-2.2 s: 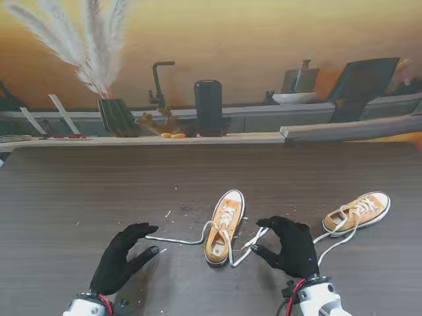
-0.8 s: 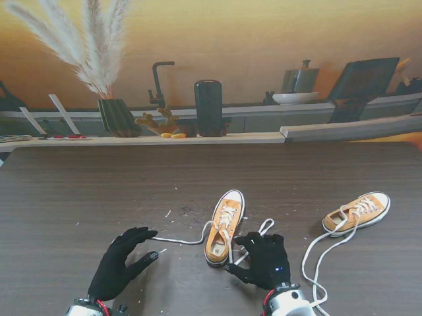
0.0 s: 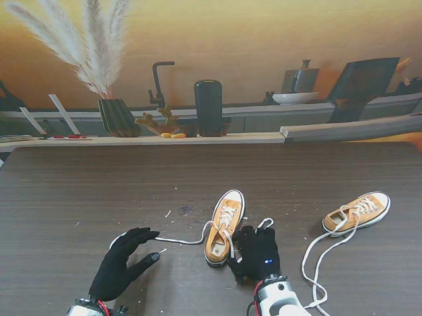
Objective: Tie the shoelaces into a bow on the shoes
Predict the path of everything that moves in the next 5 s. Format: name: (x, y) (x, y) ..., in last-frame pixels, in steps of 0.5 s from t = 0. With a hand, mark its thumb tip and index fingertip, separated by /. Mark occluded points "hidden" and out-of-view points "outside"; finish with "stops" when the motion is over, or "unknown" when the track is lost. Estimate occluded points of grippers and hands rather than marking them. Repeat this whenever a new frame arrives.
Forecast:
left black-gloved robot hand: (158, 256)/(159, 233) (158, 256)/(159, 233) (160, 257)/(160, 234) (160, 257)/(161, 234) (161, 257)/(163, 235) (163, 257)/(165, 236) (163, 257)/(165, 236) (167, 254)/(166, 233) (177, 253)/(173, 231) (189, 255)/(185, 231) (194, 254)/(188, 232)
right black-gloved robot hand: (230, 261)/(234, 236) (233, 249)/(235, 235) (240, 243)/(241, 233) (235, 228)/(236, 221) (226, 226)/(229, 219) (226, 224)/(229, 218) (229, 224)/(232, 217) (232, 222)/(233, 216) (237, 222)/(236, 216) (241, 224)/(241, 218) (241, 224)/(241, 218)

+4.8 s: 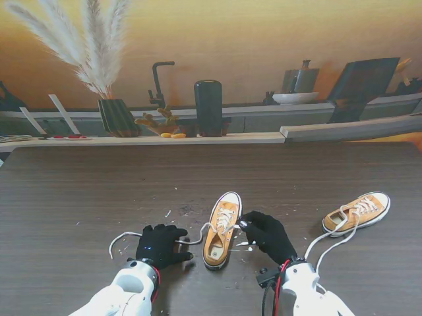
left black-gloved robot hand: (193, 256)/(187, 232) (196, 251)/(191, 231) (201, 246)/(199, 231) (202, 240)/(200, 228) (198, 231)/(198, 220) (198, 227)/(196, 217) (198, 225)/(194, 215) (199, 223)/(195, 209) (215, 237)/(212, 213) (226, 236)/(221, 214) (225, 231)/(220, 214)
right black-gloved robot hand: (241, 224)/(241, 218) (241, 224)/(240, 219) (240, 224)/(238, 221) (241, 224)/(239, 221) (241, 226)/(239, 222) (241, 227)/(239, 223) (241, 226)/(239, 223) (240, 223)/(234, 223) (231, 219)/(226, 218) (217, 222)/(214, 216) (215, 227)/(215, 219)

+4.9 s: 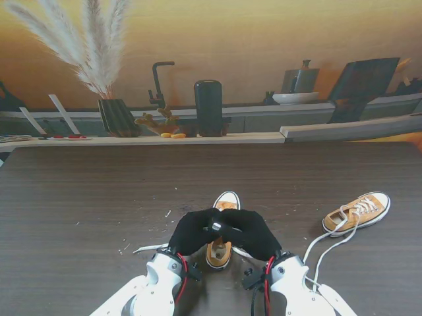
white shoelace: (218, 230) (217, 229) (217, 228) (217, 226) (217, 223) (217, 222) (217, 220) (219, 219) (218, 221) (217, 223) (211, 225)
left black-gloved robot hand: (225, 232)/(220, 214) (225, 228)/(220, 215) (226, 224)/(220, 216) (226, 223)/(219, 217) (225, 224)/(218, 219) (222, 227)/(217, 221) (223, 228)/(217, 223) (227, 233)/(223, 223) (219, 239)/(214, 216) (212, 236)/(204, 212) (198, 227)/(192, 206)
right black-gloved robot hand: (214, 226)/(214, 219) (220, 231)/(220, 221) (225, 236)/(225, 224) (225, 236)/(228, 215) (224, 231)/(226, 204) (220, 226)/(222, 198) (217, 220)/(220, 192) (222, 211)/(222, 184) (232, 203)/(224, 184) (236, 201)/(222, 190) (228, 207)/(213, 202)

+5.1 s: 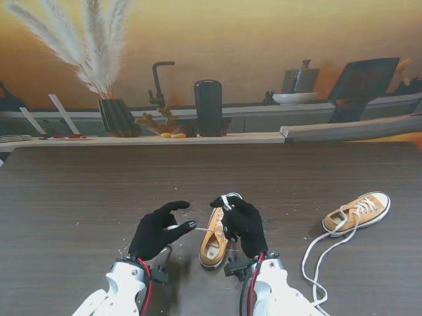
white shoelace: (210, 225) (205, 220) (206, 211) (213, 203) (221, 203) (222, 205) (218, 215) (218, 213) stops
left black-gloved robot hand: (195, 224)/(189, 205) (188, 198)/(191, 184) (201, 176)/(208, 161) (232, 162)/(238, 145) (250, 164)/(256, 144) (252, 172)/(258, 149) (198, 157)/(204, 140) (178, 206)/(188, 189) (202, 218)/(211, 200) (204, 217)/(213, 202) (196, 210)/(204, 203)
right black-gloved robot hand: (226, 208)/(211, 204) (215, 212)/(205, 204) (204, 220)/(199, 204) (196, 227)/(194, 210) (195, 228)/(196, 212) (195, 230)/(198, 213) (196, 225)/(200, 213) (196, 216)/(201, 208) stops

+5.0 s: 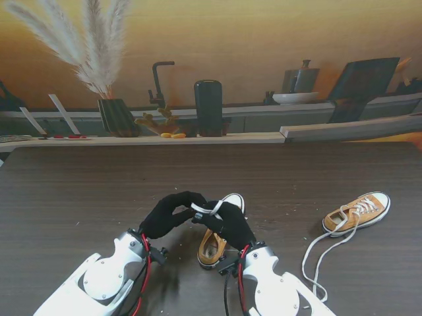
white shoelace: (215, 213) (212, 216) (210, 218) (210, 221) (213, 223) (214, 225) (214, 227) stops
left black-gloved robot hand: (196, 210)/(204, 203) (188, 218)/(193, 210) (181, 225)/(182, 217) (182, 237)/(183, 228) (193, 254)/(197, 241) (188, 269)/(193, 253) (179, 273)/(183, 254) (173, 245)/(177, 221) (187, 238)/(192, 211) (199, 236)/(202, 212) (208, 236)/(205, 215)
right black-gloved robot hand: (195, 216)/(199, 207) (200, 209)/(199, 206) (205, 202)/(199, 204) (208, 198)/(200, 202) (207, 199)/(201, 200) (207, 201)/(203, 200) (207, 201)/(204, 200) (206, 205)/(203, 202) (205, 209)/(201, 205) (203, 211)/(200, 207) (202, 213)/(199, 209)

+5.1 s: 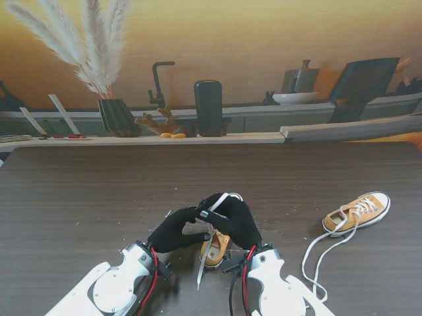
white shoelace: (214, 230) (215, 229) (215, 228) (215, 227) (214, 224) (212, 215) (211, 213) (210, 214) (210, 215) (210, 217) (209, 219)
left black-gloved robot hand: (210, 236)/(206, 215) (213, 235)/(205, 217) (212, 227)/(203, 218) (205, 219)/(199, 216) (208, 221)/(202, 209) (209, 223)/(202, 195) (206, 221)/(196, 191) (203, 217)/(196, 190) (193, 208)/(200, 200) (184, 202)/(202, 210) (179, 204)/(196, 214)
right black-gloved robot hand: (202, 213)/(198, 209) (201, 214)/(198, 210) (202, 216)/(198, 211) (202, 217)/(197, 214) (205, 219)/(199, 215) (207, 221)/(201, 218) (207, 223)/(201, 219) (208, 223)/(202, 220) (208, 224)/(203, 220) (211, 222)/(206, 219) (215, 219)/(211, 217)

